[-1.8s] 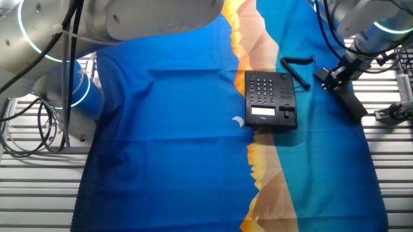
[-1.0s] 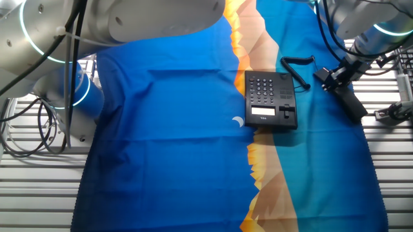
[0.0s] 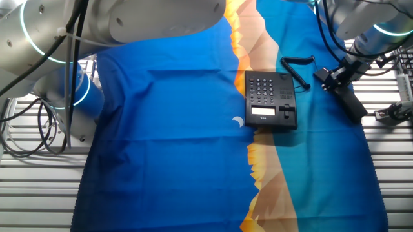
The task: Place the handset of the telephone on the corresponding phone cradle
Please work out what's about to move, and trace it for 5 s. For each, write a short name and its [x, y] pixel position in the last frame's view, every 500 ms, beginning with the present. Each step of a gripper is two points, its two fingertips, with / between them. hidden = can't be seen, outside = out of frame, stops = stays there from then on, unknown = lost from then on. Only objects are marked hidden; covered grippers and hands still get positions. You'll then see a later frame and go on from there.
black telephone handset: [341, 94] [341, 94] [341, 94] [341, 94] [341, 94] [341, 92] [341, 90] [339, 89] [336, 89] [328, 89] [322, 88]
gripper: [328, 92]/[344, 85] [329, 91]/[343, 86] [330, 91]/[342, 86] [330, 91]/[342, 86] [330, 90]/[343, 86] [330, 88]/[344, 85] [330, 85]/[344, 83] [328, 84]/[342, 82] [324, 83]/[339, 82] [318, 83]/[333, 83] [313, 82]/[328, 82]

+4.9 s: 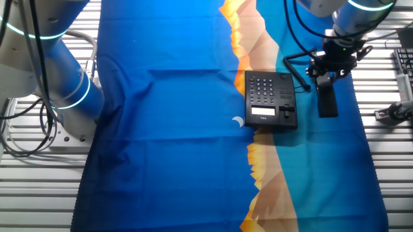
black telephone handset: [323, 88] [319, 88] [316, 87] [315, 87] [314, 88] [313, 89] [312, 90] stops
gripper: [314, 82]/[329, 82] [309, 82]/[324, 82] [307, 80]/[322, 81] [306, 80]/[321, 81] [305, 81]/[320, 82] stops

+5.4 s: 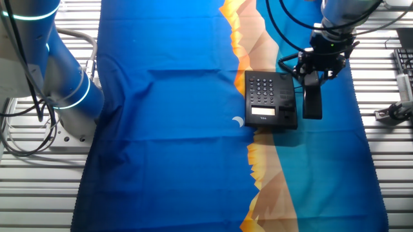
black telephone handset: [311, 92] [312, 92] [311, 92] [306, 92] [300, 91] [295, 90] [294, 90] stops
gripper: [302, 82]/[317, 84] [303, 82]/[318, 84] [302, 82]/[317, 84] [298, 83]/[313, 85] [292, 83]/[307, 86] [287, 82]/[302, 84] [286, 81]/[301, 84] stops

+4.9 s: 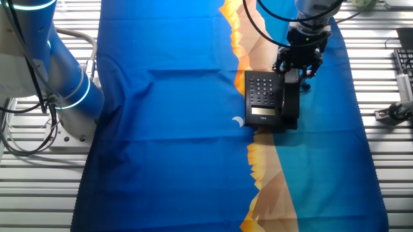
black telephone handset: [291, 91] [290, 91] [289, 92] [288, 92] [288, 93] [287, 94] [287, 94] stops
gripper: [284, 82]/[298, 84] [283, 82]/[297, 84] [282, 82]/[296, 84] [280, 82]/[295, 84] [280, 82]/[294, 84] [279, 83]/[294, 85] [279, 85]/[293, 86] stops

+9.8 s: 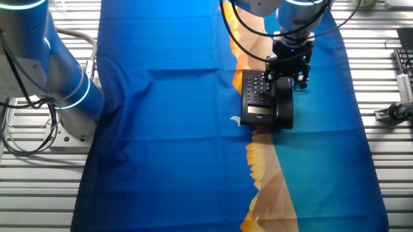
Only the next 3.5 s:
gripper: [275, 88]/[290, 89] [272, 88]/[294, 89] [270, 87]/[297, 88] [272, 83]/[300, 85] [282, 75]/[310, 79] [289, 71]/[317, 77] [295, 70]/[315, 76] [299, 71]/[311, 74]

